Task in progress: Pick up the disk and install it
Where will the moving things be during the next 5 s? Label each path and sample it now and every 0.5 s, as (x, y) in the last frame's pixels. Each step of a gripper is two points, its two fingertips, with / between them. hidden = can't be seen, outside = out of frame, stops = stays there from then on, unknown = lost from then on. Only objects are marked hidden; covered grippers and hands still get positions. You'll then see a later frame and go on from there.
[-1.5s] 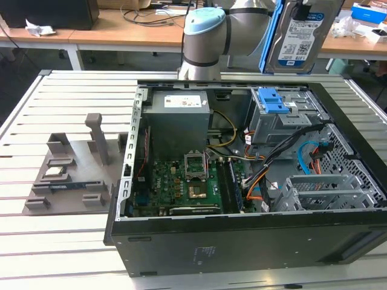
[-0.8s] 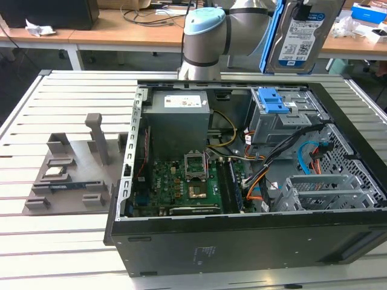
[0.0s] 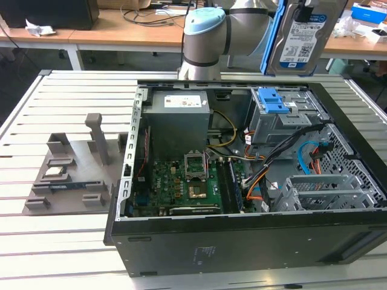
hard disk in blue caddy: (302, 32) (302, 33) (303, 33) (304, 34) (305, 34) (306, 36) (307, 37) (308, 39) (310, 40) (312, 42) (314, 44)
black robot gripper: (302, 21)/(299, 17) (302, 22)/(299, 18) (303, 22)/(300, 18) (304, 23)/(301, 19) (304, 24)/(301, 19) (305, 25)/(302, 21) (306, 26)/(303, 22) (308, 27)/(305, 23) (310, 29)/(307, 25) (312, 31)/(309, 27) (314, 33)/(311, 29)

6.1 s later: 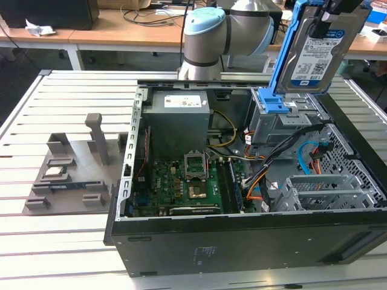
hard disk in blue caddy: (318, 48) (324, 55) (329, 62) (334, 67) (338, 72) (342, 76) (346, 80) (350, 85) (354, 90) (357, 94) (360, 97)
black robot gripper: (317, 37)/(314, 33) (324, 44)/(321, 40) (331, 52)/(327, 47) (337, 58)/(333, 53) (341, 62)/(337, 58) (345, 67)/(341, 62) (349, 71)/(346, 66) (354, 76)/(350, 71) (359, 81)/(355, 76) (363, 85)/(358, 80) (366, 89)/(362, 84)

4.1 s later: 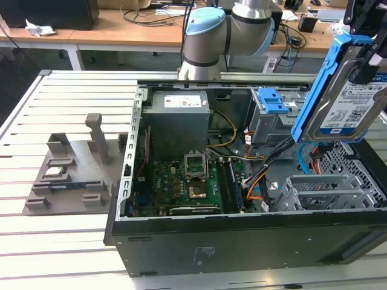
hard disk in blue caddy: (354, 91) (357, 94) (360, 98) (364, 103) (368, 108) (371, 112) (370, 118) (369, 123) (368, 129) (366, 134) (364, 137)
black robot gripper: (360, 82)/(356, 77) (363, 86)/(359, 81) (366, 90)/(362, 85) (371, 96)/(367, 90) (376, 101)/(371, 95) (380, 106)/(376, 100) (379, 112)/(374, 106) (377, 118)/(373, 113) (376, 124)/(372, 119) (375, 130)/(371, 125) (371, 133)/(367, 128)

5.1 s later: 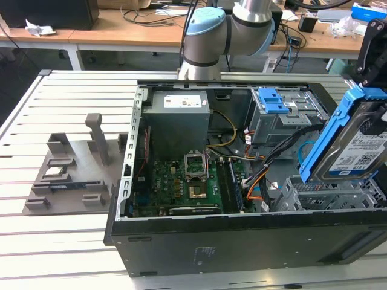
hard disk in blue caddy: (363, 137) (363, 138) (361, 139) (357, 142) (354, 146) (350, 150) (347, 154) (343, 158) (340, 162) (336, 166) (333, 171)
black robot gripper: (371, 134)/(366, 128) (370, 134)/(366, 129) (368, 136)/(364, 130) (364, 139)/(360, 134) (360, 144)/(356, 138) (355, 149)/(352, 143) (351, 153)/(347, 148) (347, 158)/(343, 153) (343, 163)/(339, 157) (339, 167)/(335, 162) (335, 172)/(332, 166)

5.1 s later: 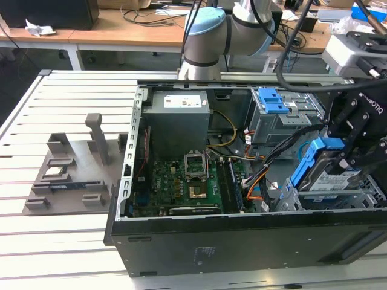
hard disk in blue caddy: (333, 172) (331, 173) (328, 178) (323, 185) (318, 192) (314, 198) stops
black robot gripper: (334, 173)/(331, 167) (332, 175)/(329, 170) (331, 176)/(327, 169) (330, 173)/(325, 165) (329, 171)/(323, 161) (328, 169)/(322, 158) (329, 169)/(322, 158) (332, 169)/(325, 159) (336, 169)/(329, 159) (343, 169)/(336, 159) (347, 164)/(341, 155)

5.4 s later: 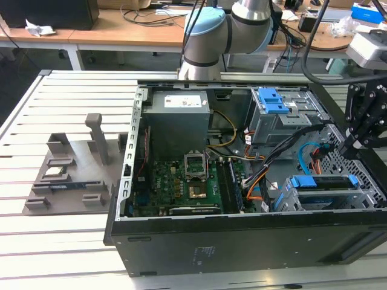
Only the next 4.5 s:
black robot gripper: (349, 157)/(342, 149) (342, 148)/(336, 141) (337, 143)/(332, 137) (337, 143)/(331, 136) (339, 147)/(330, 134) (335, 150)/(326, 137) (330, 153)/(322, 140) (328, 152)/(322, 143) (328, 153)/(322, 146) (331, 159)/(323, 148)

